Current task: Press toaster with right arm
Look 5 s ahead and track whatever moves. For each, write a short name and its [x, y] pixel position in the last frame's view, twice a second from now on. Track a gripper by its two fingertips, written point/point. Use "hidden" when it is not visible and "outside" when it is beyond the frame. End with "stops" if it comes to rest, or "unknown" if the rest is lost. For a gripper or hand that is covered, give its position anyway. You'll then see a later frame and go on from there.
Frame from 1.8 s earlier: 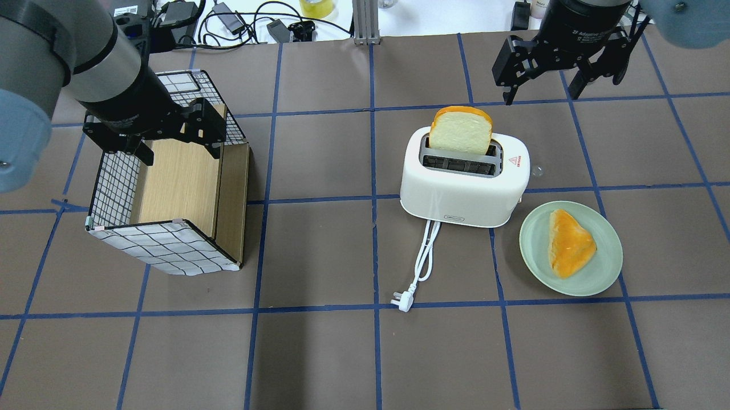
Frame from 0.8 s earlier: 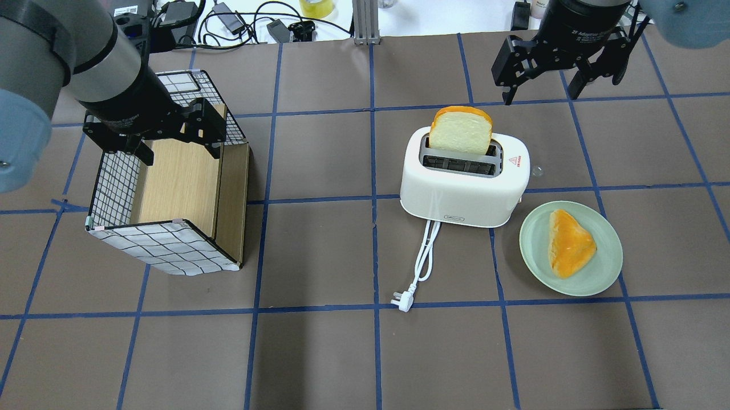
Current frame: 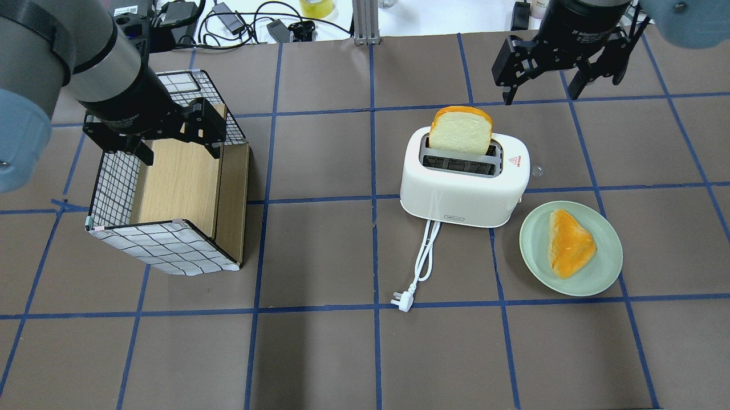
robot's right gripper: [509, 100]/[569, 96] [509, 100]/[569, 96] [509, 101]/[569, 96] [509, 101]/[569, 96] [554, 96]/[600, 90] [565, 108]/[565, 108] [556, 132]/[556, 132] [560, 146]/[560, 146] [551, 151]/[551, 151] [541, 151]/[541, 151] [541, 156]/[541, 157]

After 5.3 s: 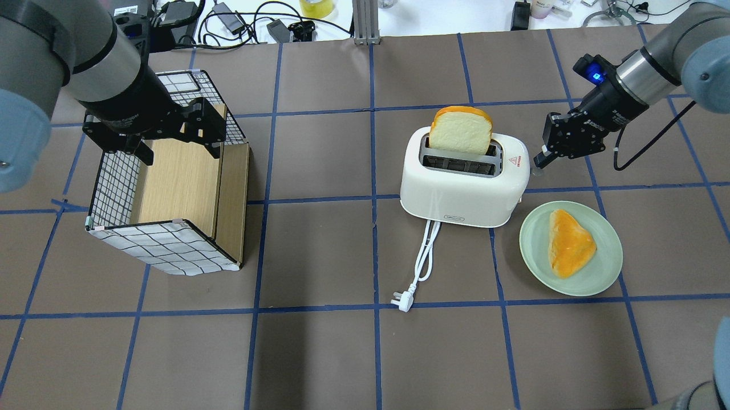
robot's right gripper: [538, 163]/[538, 163] [536, 167]/[537, 168] [535, 171]/[536, 171] [533, 175]/[534, 176] [532, 180]/[532, 180] [531, 179]/[531, 179] [530, 179]/[530, 179] [546, 164]/[546, 164] [596, 123]/[601, 124] [619, 75]/[666, 85] [547, 59]/[610, 68]

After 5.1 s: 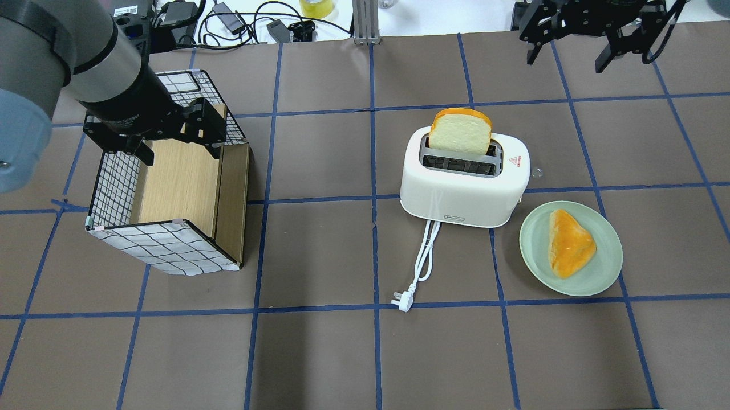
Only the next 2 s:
robot's right gripper: [534, 60]/[597, 67] [516, 69]/[578, 70] [513, 73]/[575, 74] [506, 77]/[567, 79] [506, 81]/[567, 81]

